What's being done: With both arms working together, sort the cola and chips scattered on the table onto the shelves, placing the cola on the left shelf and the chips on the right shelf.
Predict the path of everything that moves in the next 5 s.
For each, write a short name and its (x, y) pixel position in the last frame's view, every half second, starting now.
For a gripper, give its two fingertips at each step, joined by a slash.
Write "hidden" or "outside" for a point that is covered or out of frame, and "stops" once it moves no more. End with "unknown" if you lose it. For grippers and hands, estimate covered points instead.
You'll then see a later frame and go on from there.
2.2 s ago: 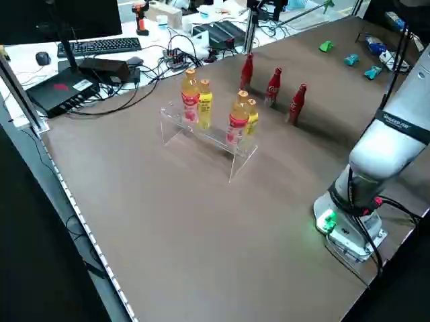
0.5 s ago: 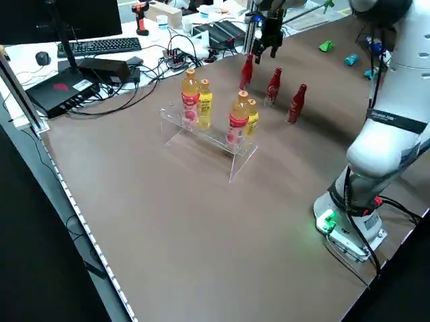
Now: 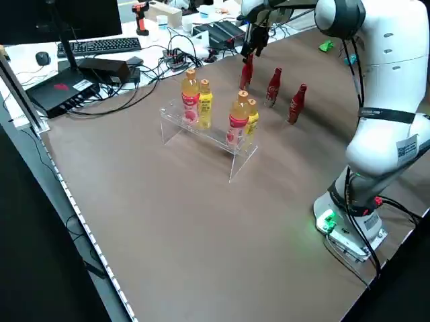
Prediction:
red cola bottle: (247, 72) (247, 72) (246, 73) (246, 73) (245, 73) (248, 68) (251, 63) (246, 64) (240, 65) (234, 84) (229, 103)
robot's left gripper: (256, 55)/(245, 62) (255, 55)/(245, 60) (254, 55)/(245, 60) (252, 57)/(248, 60) (251, 57)/(248, 60) (248, 51)/(244, 53) (258, 37)/(253, 38) (260, 23)/(252, 24) (247, 32)/(237, 33) (241, 57)/(232, 58) (233, 81)/(224, 83)
robot's right gripper: (365, 15)/(350, 15) (346, 28)/(332, 25) (339, 42)/(328, 39) (336, 45)/(325, 42) (330, 47)/(327, 46) (341, 31)/(338, 30) outside outside outside outside outside

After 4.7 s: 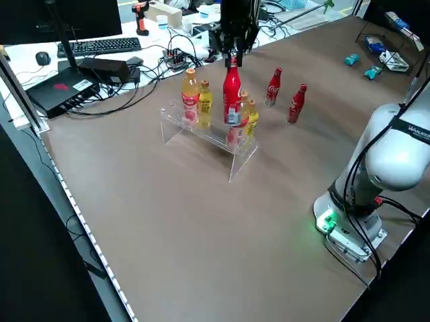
red cola bottle: (232, 93) (228, 108) (229, 112) (232, 113) (234, 114) (235, 116) (235, 120) stops
robot's left gripper: (239, 65)/(230, 67) (233, 86)/(224, 88) (236, 87)/(227, 89) (241, 88)/(232, 90) (241, 88)/(233, 90) (240, 93)/(232, 96) (243, 89)/(226, 94) (248, 42)/(223, 46) (271, 46)/(252, 52) (284, 59)/(268, 65) (285, 67)/(271, 73)
robot's right gripper: outside outside outside (381, 20)/(370, 22) (365, 48)/(355, 48) (360, 58)/(350, 58) (355, 58)/(349, 58) (351, 54)/(351, 54) (352, 40)/(351, 40) (375, 12)/(374, 12) outside

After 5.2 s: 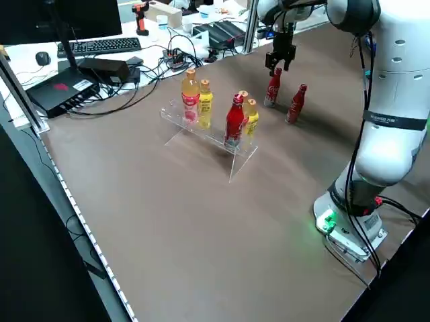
red cola bottle: (273, 88) (273, 88) (273, 88) (262, 80) (252, 72) (239, 70) (222, 81) (212, 91) (209, 102) (209, 108) (212, 110)
robot's left gripper: (285, 70)/(272, 75) (284, 72)/(275, 76) (282, 73)/(276, 76) (279, 73)/(275, 75) (267, 55)/(263, 56) (245, 49)/(238, 49) (232, 59)/(224, 60) (214, 70)/(205, 71) (215, 83)/(207, 85) (221, 76)/(205, 79) (252, 47)/(231, 52)
robot's right gripper: outside outside outside outside outside outside outside/(394, 2) (380, 42)/(368, 46) (378, 55)/(367, 58) (381, 68)/(370, 71) (375, 72)/(374, 72)

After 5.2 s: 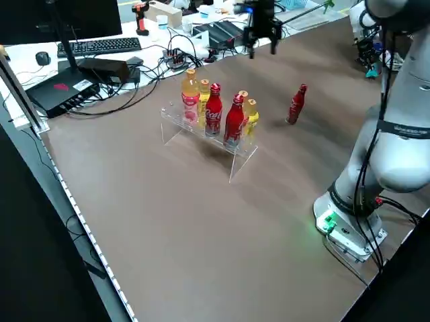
red cola bottle: (296, 105) (296, 105) (296, 105) (296, 105) (297, 105) (297, 105) (291, 98) (276, 81) (261, 64) (235, 65) (210, 66)
robot's left gripper: (273, 53)/(254, 58) (297, 70)/(281, 76) (302, 75)/(288, 81) (305, 86)/(294, 91) (307, 88)/(299, 92) (306, 90)/(300, 92) (305, 90)/(301, 92) (291, 66)/(287, 67) (274, 44)/(268, 45) (249, 41)/(240, 39) (225, 38)/(215, 36)
robot's right gripper: (372, 69)/(371, 69) (372, 34)/(371, 34) outside outside outside outside outside outside outside outside outside

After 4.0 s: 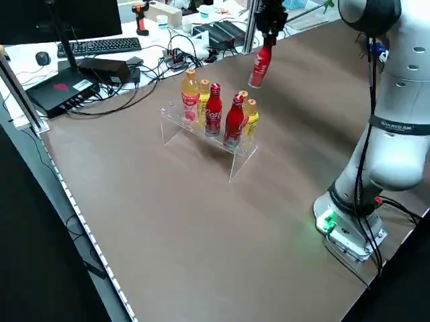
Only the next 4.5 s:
red cola bottle: (261, 64) (235, 65) (210, 66) (185, 68) (181, 85) (179, 91) (179, 93) stops
robot's left gripper: (274, 44)/(268, 45) (249, 41)/(240, 39) (225, 38)/(215, 36) (194, 47)/(184, 44) (186, 67)/(177, 65) (184, 75)/(173, 73) (209, 58)/(183, 52) (251, 44)/(231, 41) (264, 38)/(248, 37) (273, 5)/(255, 8)

